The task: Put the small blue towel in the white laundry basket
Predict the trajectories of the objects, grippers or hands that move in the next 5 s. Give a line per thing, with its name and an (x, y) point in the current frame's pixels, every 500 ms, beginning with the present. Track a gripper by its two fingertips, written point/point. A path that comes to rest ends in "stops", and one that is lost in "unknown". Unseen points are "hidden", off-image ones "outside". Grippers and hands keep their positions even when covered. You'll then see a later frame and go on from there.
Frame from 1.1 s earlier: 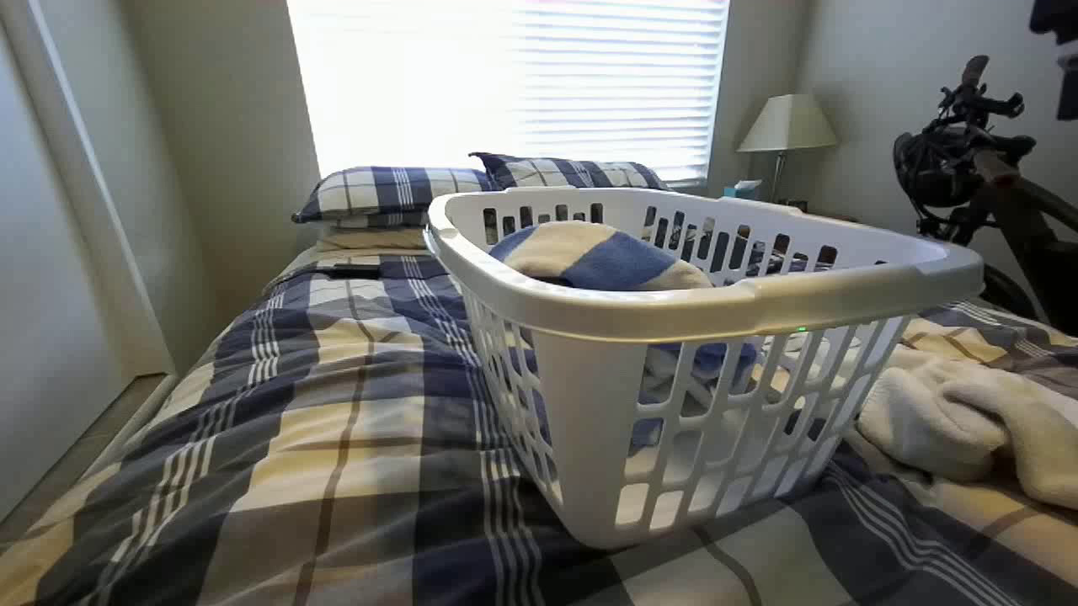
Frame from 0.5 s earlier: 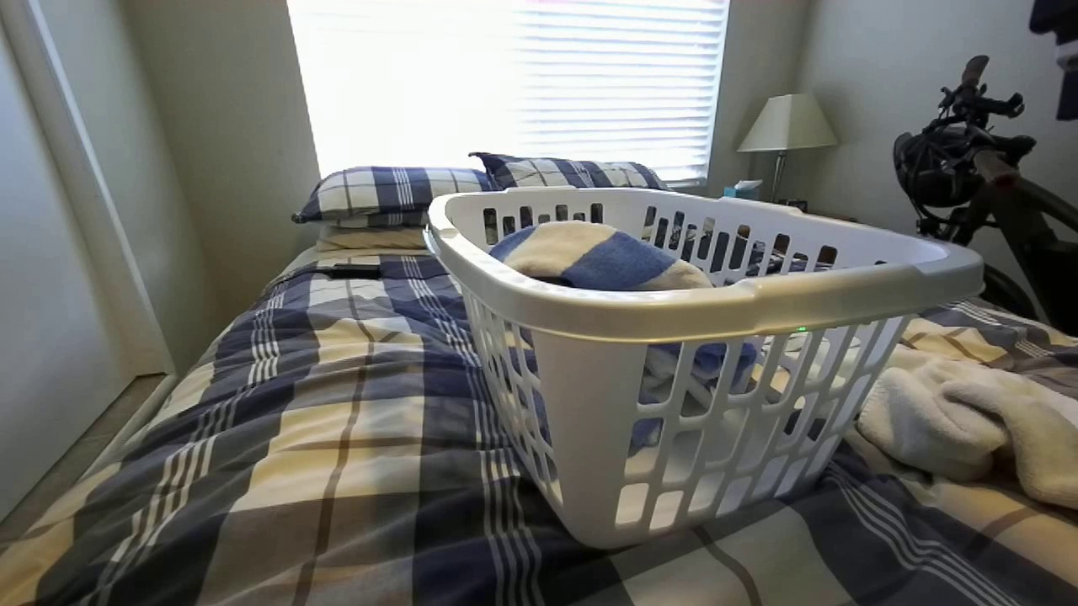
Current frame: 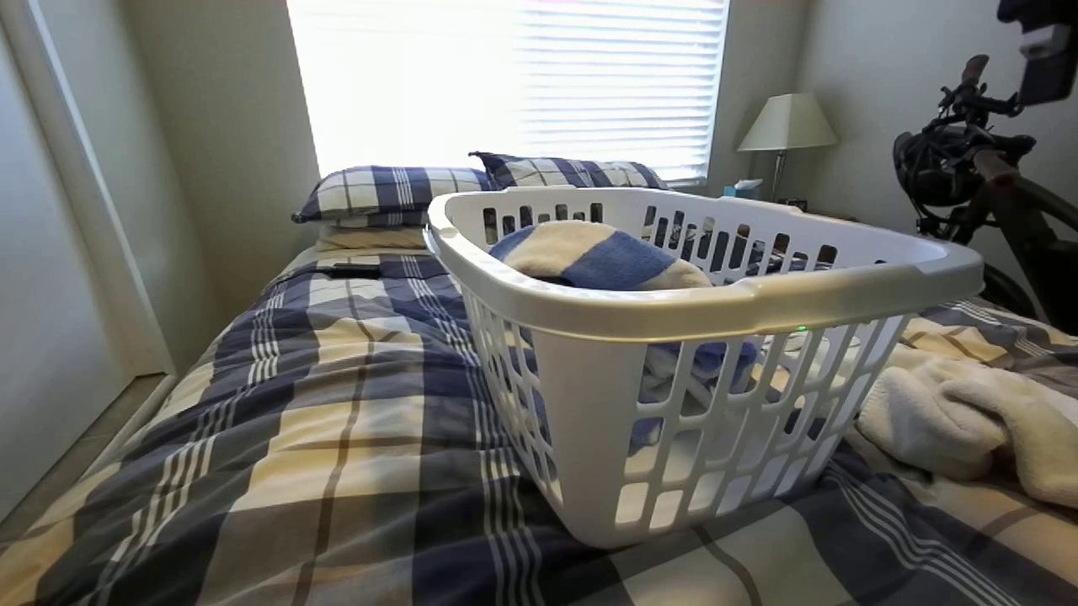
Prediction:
gripper: outside/(1041, 105) outside/(987, 40) outside/(1025, 69) (1039, 117)/(975, 122) (1031, 118)/(968, 122) (988, 147)/(932, 152) (931, 180)/(883, 186) (899, 217)/(858, 224) (868, 256)/(831, 262) (856, 278)/(820, 285) (851, 289)/(816, 296)

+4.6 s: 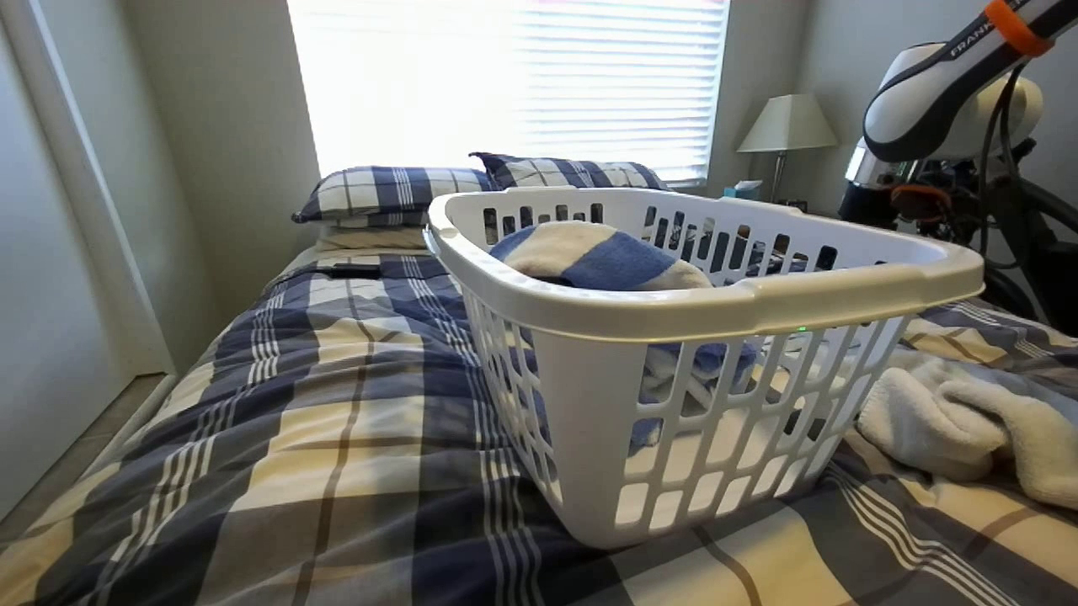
small light blue towel: (812, 352) (812, 352) (812, 352) (812, 352) (805, 342) (777, 306) (735, 235) (703, 179) (691, 173) (694, 232) (697, 286)
gripper: (854, 279)/(818, 287) (849, 294)/(816, 300) (844, 311)/(826, 314) (859, 314)/(827, 320) (850, 329)/(839, 331) (810, 297)/(809, 298) (733, 198)/(732, 199) (708, 114)/(707, 115) (690, 149)/(689, 150) (704, 241)/(703, 247) (757, 224)/(759, 236)

